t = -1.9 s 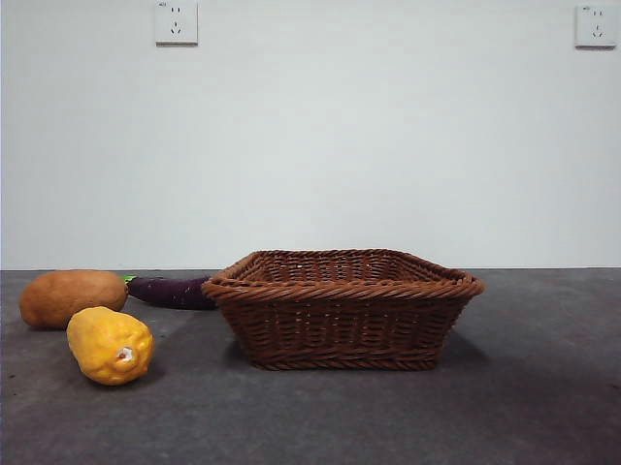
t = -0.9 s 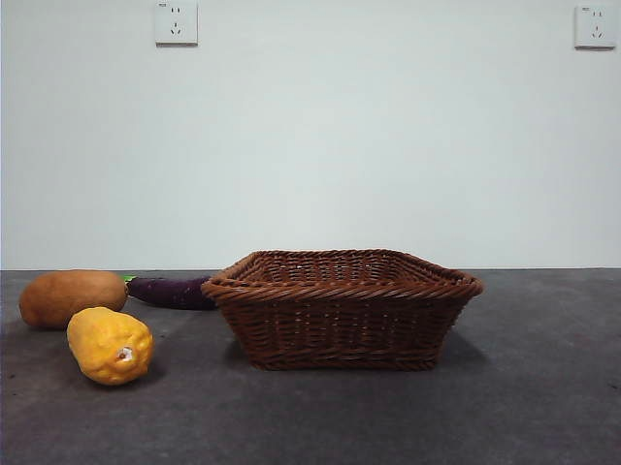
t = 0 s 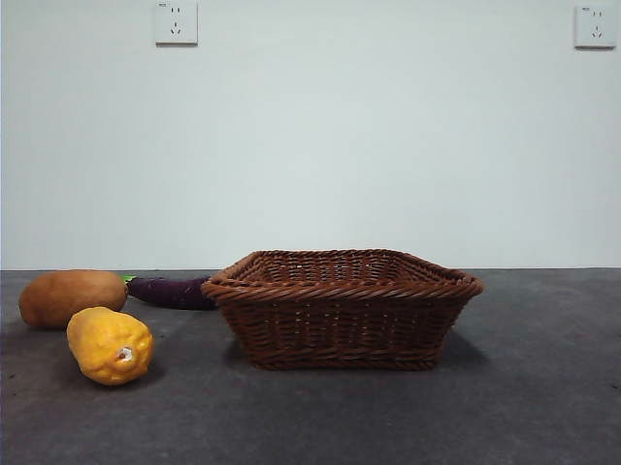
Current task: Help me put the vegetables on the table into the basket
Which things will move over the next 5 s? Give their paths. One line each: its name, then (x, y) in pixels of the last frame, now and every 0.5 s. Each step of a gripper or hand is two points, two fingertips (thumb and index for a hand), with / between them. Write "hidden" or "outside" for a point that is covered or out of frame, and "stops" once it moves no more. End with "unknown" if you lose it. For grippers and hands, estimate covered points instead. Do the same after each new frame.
brown wicker basket: (343, 308) (343, 308) (343, 308) (349, 306) (357, 304) (412, 125) (458, 20) (461, 30) (456, 81) (434, 211) (391, 211)
bumpy yellow gourd: (110, 346) (110, 346) (110, 346) (110, 346) (110, 346) (110, 346) (107, 346) (103, 331) (114, 220) (129, 0) (338, 112)
left gripper: outside outside outside outside (0, 121)/(37, 100) (20, 224)/(101, 195) (44, 323)/(149, 290) (59, 338)/(140, 318) (95, 252)/(155, 262) outside (343, 184)/(401, 159)
right gripper: outside (485, 49)/(562, 111) (410, 181)/(489, 216) (393, 242)/(444, 257) (398, 275)/(411, 273) outside outside outside outside (454, 168)/(468, 164) (419, 163)/(433, 158)

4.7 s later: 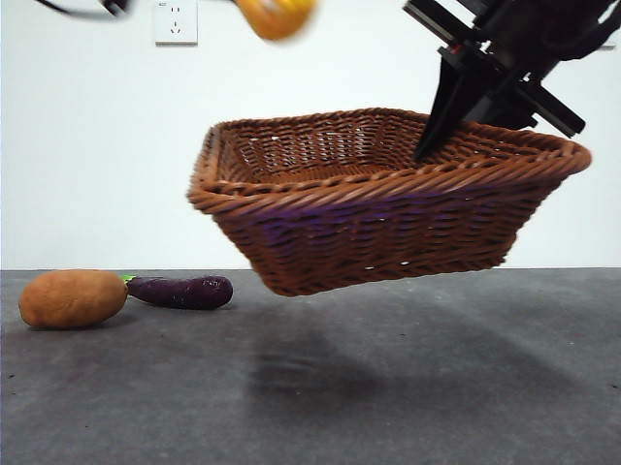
brown wicker basket: (388, 201) (393, 218) (390, 216) (401, 207) (413, 201) (421, 201) (425, 208) (429, 269) (355, 256) (351, 249) (450, 137)
bumpy yellow gourd: (276, 4) (375, 177) (364, 201) (346, 201) (348, 201) (374, 201) (394, 209) (403, 266) (306, 252) (296, 252) hidden
brown potato: (73, 298) (73, 298) (73, 298) (73, 298) (73, 298) (72, 299) (67, 240) (96, 20) (271, 179) (301, 211) (407, 111)
left gripper: outside (343, 184)/(401, 158) (333, 197)/(428, 125) (168, 163)/(220, 146) (68, 197)/(89, 210) (73, 288)/(85, 298) (82, 234)/(97, 244) outside (260, 163)/(310, 174) (274, 192)/(343, 180) (134, 103)/(192, 99)
right gripper: (416, 161)/(430, 157) (421, 164)/(435, 159) (415, 163)/(429, 158) (418, 160)/(432, 156) (426, 159)/(440, 155) (435, 159)/(448, 155) (438, 163)/(451, 159) (441, 216)/(454, 211) (383, 208)/(397, 204) (381, 202)/(395, 198) (473, 106)/(484, 102)

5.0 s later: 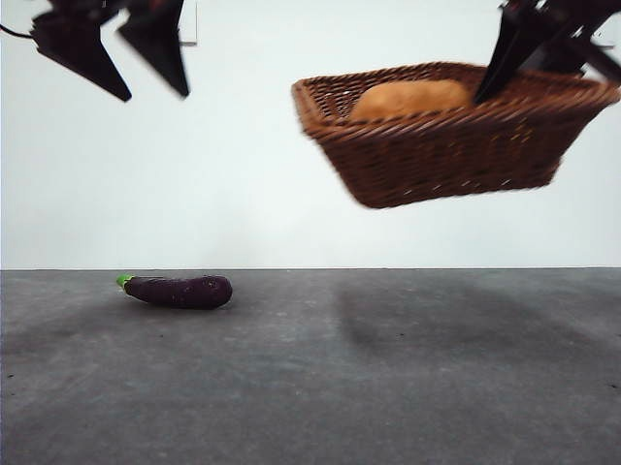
brown wicker basket: (454, 133) (468, 70) (473, 74) (473, 74) (476, 84) (475, 166) (457, 267) (427, 261) (410, 251) (447, 218) (516, 218)
brown potato: (411, 107) (443, 36) (447, 41) (450, 40) (454, 50) (444, 131) (414, 226) (386, 217) (370, 211) (407, 186) (485, 194)
purple eggplant: (177, 292) (177, 292) (176, 292) (164, 292) (151, 284) (163, 186) (258, 97) (365, 163) (365, 160) hidden (477, 207)
left gripper: (128, 100)/(186, 96) (192, 237)/(200, 247) (205, 285)/(215, 294) (203, 290)/(214, 299) (199, 283)/(209, 292) (215, 178)/(226, 185) (306, 91)/(323, 99) (415, 171)/(436, 179) (387, 125)/(411, 128) (336, 64)/(363, 61) outside
right gripper: (476, 102)/(488, 98) (501, 34)/(512, 31) (503, 37)/(514, 34) (505, 36)/(516, 33) (506, 45)/(518, 42) (496, 124)/(509, 121) (467, 219)/(481, 216) (438, 212)/(452, 209) (424, 206)/(438, 204) (465, 179)/(477, 177) (544, 183)/(554, 182)

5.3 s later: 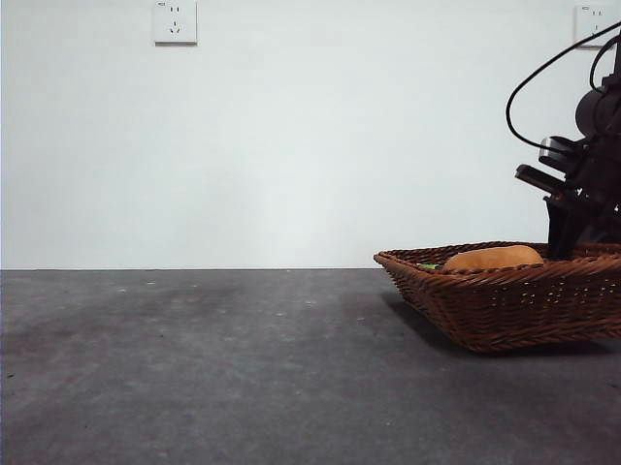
brown potato: (493, 269) (502, 278) stops
right gripper: (549, 264)/(560, 263) (557, 274)/(583, 271) outside outside outside outside outside outside outside outside outside

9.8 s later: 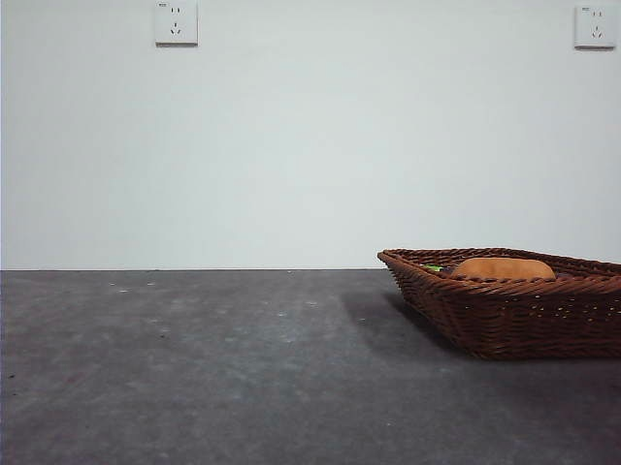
human hand: outside outside outside outside outside outside outside outside outside (262, 143)/(312, 163) (398, 275)/(421, 250)

